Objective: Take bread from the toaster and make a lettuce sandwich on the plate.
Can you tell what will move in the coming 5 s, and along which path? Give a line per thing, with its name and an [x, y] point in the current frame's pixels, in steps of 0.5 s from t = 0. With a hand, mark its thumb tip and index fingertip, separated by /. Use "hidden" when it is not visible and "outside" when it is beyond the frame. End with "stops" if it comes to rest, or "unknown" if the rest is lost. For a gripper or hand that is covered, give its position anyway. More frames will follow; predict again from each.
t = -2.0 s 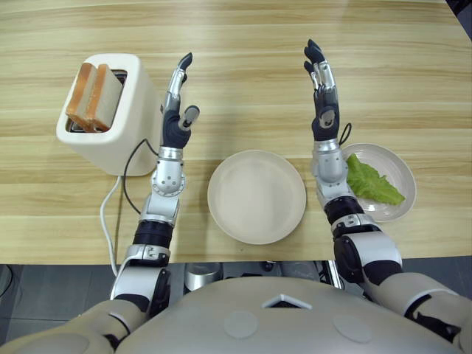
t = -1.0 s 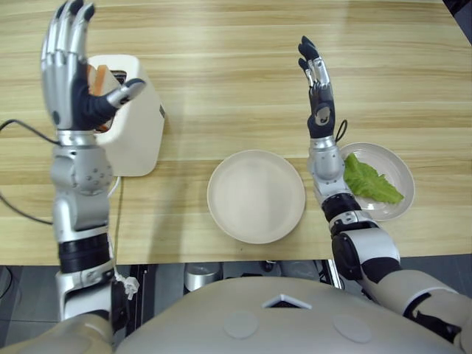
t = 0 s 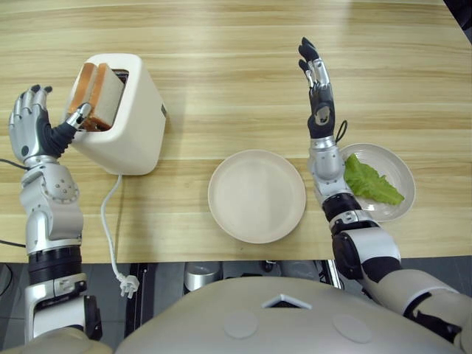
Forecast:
slice of white bread: [90, 100] [87, 96] [75, 81] [124, 6] [228, 129] [268, 185] [265, 195] [261, 202] [256, 196] [251, 190] [251, 187]
slice of white bread: [107, 101] [110, 100] [110, 98] [119, 94] [109, 103] [105, 108] [106, 109] [106, 110] [107, 109] [108, 108] [108, 103]
green lettuce leaf: [370, 182] [370, 182] [370, 182] [365, 185] [361, 180] [360, 175] [361, 171] [361, 168] [359, 166] [357, 164] [321, 134]
round beige plate: [257, 197] [257, 197] [257, 197] [262, 198] [257, 199] [255, 199] [254, 199] [252, 198] [247, 193] [243, 187] [244, 183]
left robot hand: [88, 106]/[50, 88] [83, 106]/[64, 95] [66, 77]/[43, 69] [88, 0]/[65, 0] [205, 116]/[194, 108] [250, 170]/[245, 158] [249, 181]/[244, 169] [247, 190]/[243, 177] [249, 187]/[243, 167] [250, 184]/[244, 157] [229, 135]/[213, 94]
right robot hand: [323, 111]/[304, 38] [324, 111]/[305, 38] [322, 111]/[305, 38] [366, 135]/[387, 46] [372, 174]/[390, 116] [374, 188]/[388, 149] [373, 183]/[383, 156] [372, 178]/[378, 162] [373, 170]/[375, 158] [374, 163]/[372, 154] [339, 141]/[337, 126]

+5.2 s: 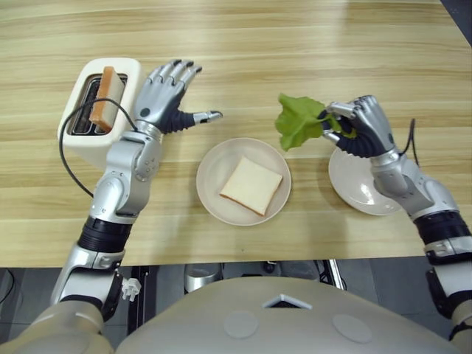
slice of white bread: [251, 186] [251, 186] [251, 186] [251, 186] [251, 186] [251, 186] [253, 186] [255, 185] [256, 186] [259, 188] [261, 186]
slice of white bread: [108, 102] [110, 101] [111, 100] [111, 100] [114, 99] [111, 68] [171, 74] [254, 152] [256, 174] stops
green lettuce leaf: [306, 122] [272, 154] [245, 180] [246, 177] [246, 177] [246, 177] [248, 177] [249, 177] [250, 177] [253, 178] [254, 176]
left robot hand: [221, 115]/[201, 69] [164, 100]/[127, 54] [118, 90]/[69, 47] [118, 102]/[74, 68] [130, 111]/[102, 97] [108, 63]/[84, 50] [160, 54]/[141, 42] [245, 130]/[244, 117] [254, 151]/[255, 142] [253, 157]/[252, 147] [259, 154]/[257, 145]
right robot hand: [324, 132]/[322, 114] [290, 158]/[286, 143] [263, 180]/[255, 163] [264, 184]/[247, 145] [290, 144]/[277, 98] [294, 139]/[285, 87] [310, 124]/[307, 66] [327, 113]/[328, 53] [325, 116]/[325, 59] [319, 125]/[315, 70] [311, 166]/[287, 117]

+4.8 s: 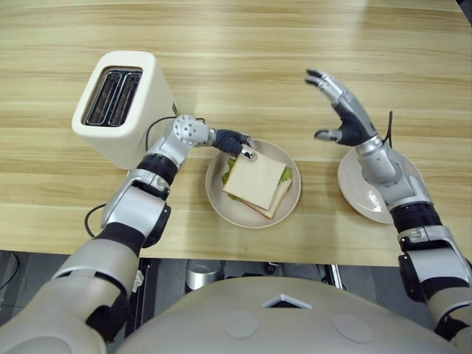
slice of white bread: [261, 188] [261, 182] [254, 184] [260, 179] [260, 176] [263, 175] [262, 169] [260, 137] [263, 108] [263, 101] [260, 99]
slice of white bread: [254, 178] [254, 176] [253, 177] [260, 173] [261, 170] [263, 171] [261, 165] [259, 134] [261, 105] [262, 98] [258, 96]
green lettuce leaf: [254, 178] [254, 172] [251, 170] [257, 167] [257, 164] [259, 163] [257, 157] [255, 127] [258, 99] [259, 92] [255, 90]
round beige plate: [253, 184] [254, 178] [249, 178] [256, 176] [257, 173] [259, 174] [257, 166] [256, 133] [259, 105] [260, 98] [257, 97]
left robot hand: [254, 157]/[254, 148] [265, 148]/[262, 142] [267, 145]/[265, 140] [260, 114]/[257, 102] [237, 76]/[230, 49] [215, 164]/[221, 150] [212, 208]/[221, 200] [225, 177]/[230, 168] [232, 143]/[235, 134] [227, 124]/[233, 96] [170, 78]/[195, 18]
right robot hand: [315, 135]/[306, 79] [305, 212]/[259, 175] [283, 222]/[248, 188] [285, 221]/[255, 189] [281, 203]/[261, 177] [299, 227]/[289, 216] [296, 225]/[289, 218] [289, 180]/[282, 172] [287, 150]/[283, 142] [305, 117]/[300, 80] [365, 91]/[337, 7]

